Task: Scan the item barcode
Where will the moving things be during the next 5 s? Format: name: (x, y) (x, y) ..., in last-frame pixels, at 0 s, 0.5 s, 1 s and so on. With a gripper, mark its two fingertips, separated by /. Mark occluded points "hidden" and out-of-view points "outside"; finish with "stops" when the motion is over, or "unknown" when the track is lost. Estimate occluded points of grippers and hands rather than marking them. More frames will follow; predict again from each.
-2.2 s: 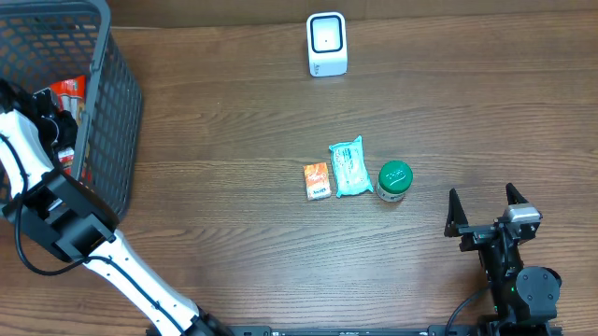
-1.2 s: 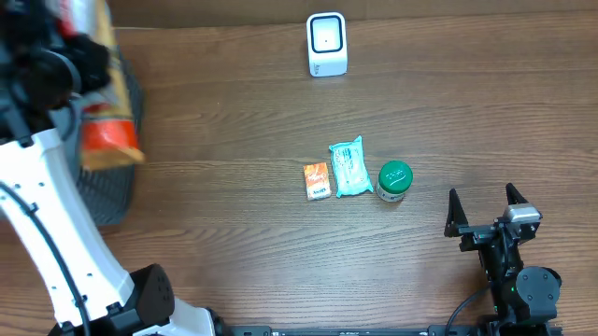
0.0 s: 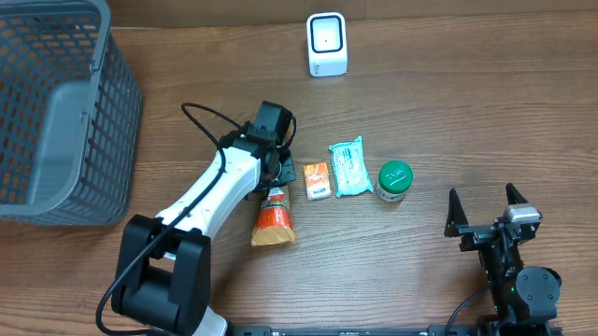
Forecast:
robot's left gripper: (271, 178)/(276, 176) (261, 179)/(287, 173) (242, 151)/(274, 143) (179, 154)/(222, 134) stops
robot's right gripper: (453, 191)/(506, 184) (453, 191)/(506, 184) (453, 191)/(506, 184) (453, 191)/(506, 184) (453, 191)/(506, 184) (453, 191)/(506, 184) (453, 191)/(506, 184) (453, 191)/(505, 184) (442, 198)/(490, 187) (472, 177)/(529, 171) (433, 141)/(479, 139)

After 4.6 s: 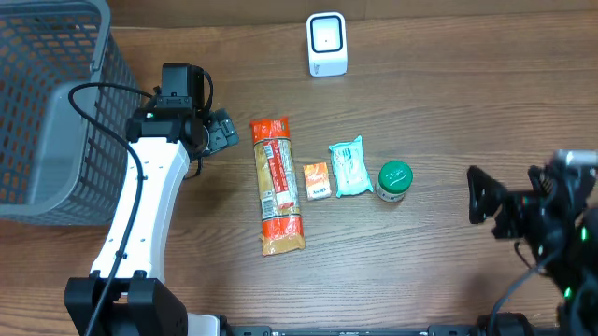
robot's right gripper: (470, 169)/(527, 166) (425, 140)/(468, 141) (392, 150)/(433, 167) (390, 151)/(424, 171) (386, 153)/(423, 181) (385, 166)/(419, 193) (387, 175)/(416, 186) (388, 177)/(434, 178) (380, 181)/(426, 186) (384, 174)/(428, 183) (387, 174)/(426, 182)

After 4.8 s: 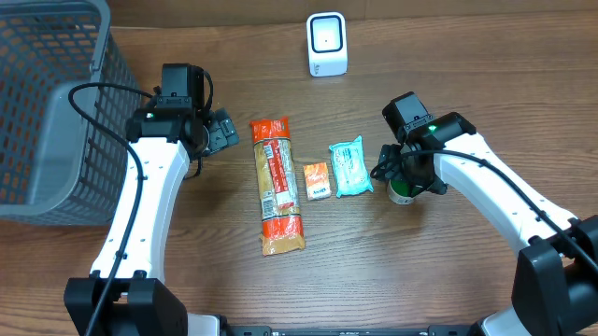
small jar with green lid: (405, 184) (405, 184) (403, 183) (404, 181) (404, 180) (403, 172) (402, 173) (400, 173) hidden hidden (406, 170)
robot's right gripper: (387, 174)/(426, 182) (387, 175)/(429, 184) (394, 178)/(422, 182) (392, 177)/(435, 177) (395, 177)/(427, 179) (383, 172)/(428, 165) (380, 174)/(423, 173) (390, 173)/(420, 181) (397, 180)/(424, 179) (386, 172)/(432, 173) (397, 166)/(425, 172)

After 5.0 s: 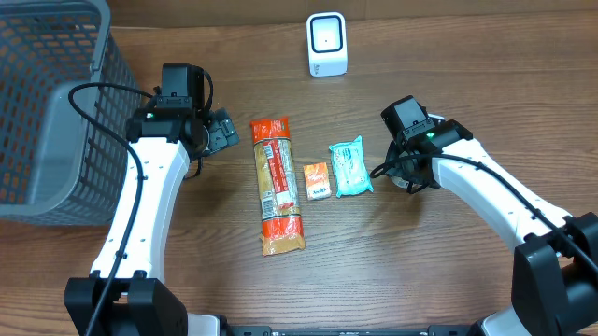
robot's right gripper: (397, 166)/(425, 172) (401, 177)/(430, 174) (385, 183)/(429, 175) (395, 174)/(427, 175) (382, 185)/(426, 176) (380, 175)/(425, 171) (381, 173)/(426, 171) (380, 178)/(424, 176) (383, 176)/(422, 174) (385, 176)/(420, 174) (386, 180)/(420, 178)

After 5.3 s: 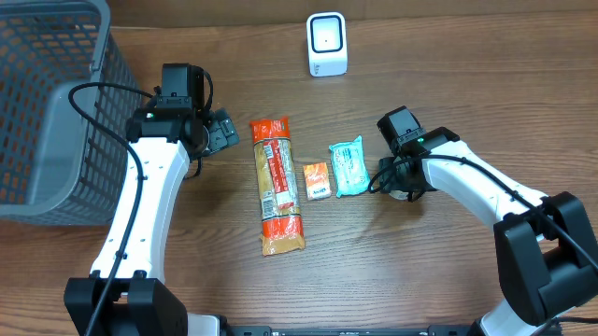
small jar with green lid: (402, 180) (403, 175) (406, 161) hidden hidden (329, 21) (324, 17) (322, 8) (323, 7) (322, 16) (322, 14)
robot's right gripper: (389, 182)/(418, 181) (389, 180)/(417, 179) (390, 160)/(421, 157) (374, 122)/(408, 117) (338, 70)/(367, 64) (322, 43)/(349, 37) (311, 28)/(337, 23) (313, 12)/(339, 8) outside (314, 20)/(339, 16) (313, 17)/(338, 13)

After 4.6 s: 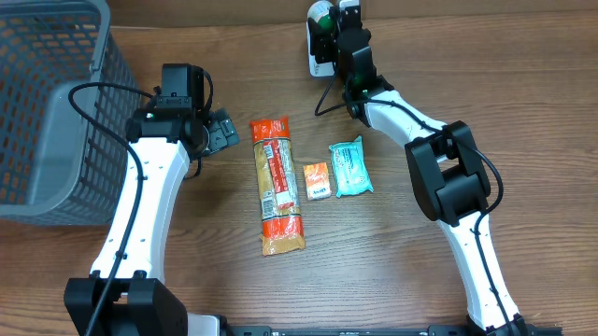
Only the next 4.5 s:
small jar with green lid: (322, 17) (322, 14) (341, 12) hidden (484, 149) (487, 169) stops
robot's right gripper: (313, 19)/(339, 15) (312, 13)/(338, 9) (328, 8)/(355, 4) (415, 73)/(447, 71) (468, 144)/(498, 150) (463, 154)/(510, 163) (428, 119)/(475, 130) (370, 148)/(402, 147) (367, 180)/(385, 176) (369, 178)/(384, 175)

